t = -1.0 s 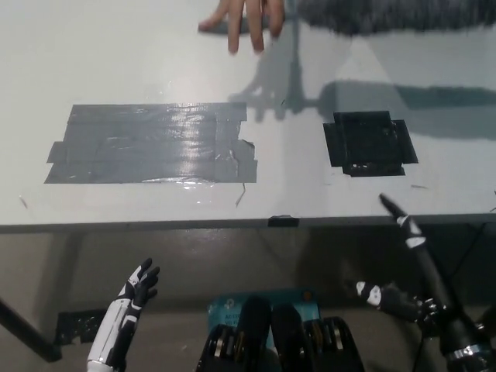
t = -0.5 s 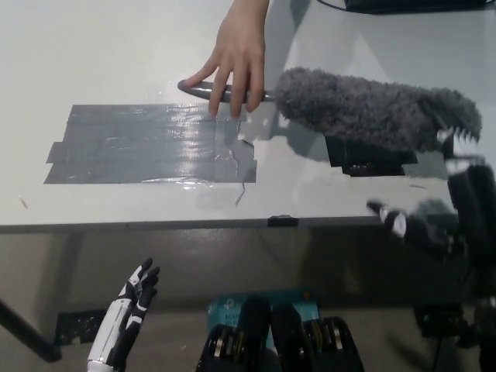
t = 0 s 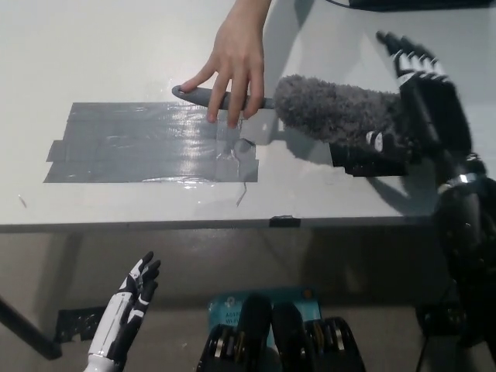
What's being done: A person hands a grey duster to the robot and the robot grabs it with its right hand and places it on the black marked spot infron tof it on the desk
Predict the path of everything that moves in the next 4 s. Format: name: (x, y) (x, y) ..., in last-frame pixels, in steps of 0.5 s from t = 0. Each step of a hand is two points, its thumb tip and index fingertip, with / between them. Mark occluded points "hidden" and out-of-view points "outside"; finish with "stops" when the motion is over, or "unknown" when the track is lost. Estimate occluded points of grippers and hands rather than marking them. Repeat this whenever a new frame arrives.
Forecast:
grey fluffy duster: (335, 113) (330, 121) (332, 114) (339, 110) (355, 79) (375, 63) (380, 108) (371, 133) (366, 148)
left robot hand: (155, 284)/(159, 262) (157, 277)/(160, 257) (158, 275)/(161, 254) (158, 273)/(162, 252) (159, 269)/(163, 248) (161, 266)/(164, 244) (165, 266)/(164, 243) (171, 268)/(164, 244) (174, 269)/(164, 244)
right robot hand: (367, 138)/(379, 34) (337, 187)/(345, 104) (343, 169)/(355, 99) (355, 151)/(359, 83) (375, 108)/(369, 35) (391, 87)/(388, 19) (384, 126)/(375, 51) (367, 131)/(366, 53) (372, 122)/(373, 40)
human hand: (181, 89)/(211, 121) (174, 75)/(201, 108) (179, 69)/(206, 101) (193, 62)/(217, 88) (205, 52)/(227, 69) outside outside outside outside

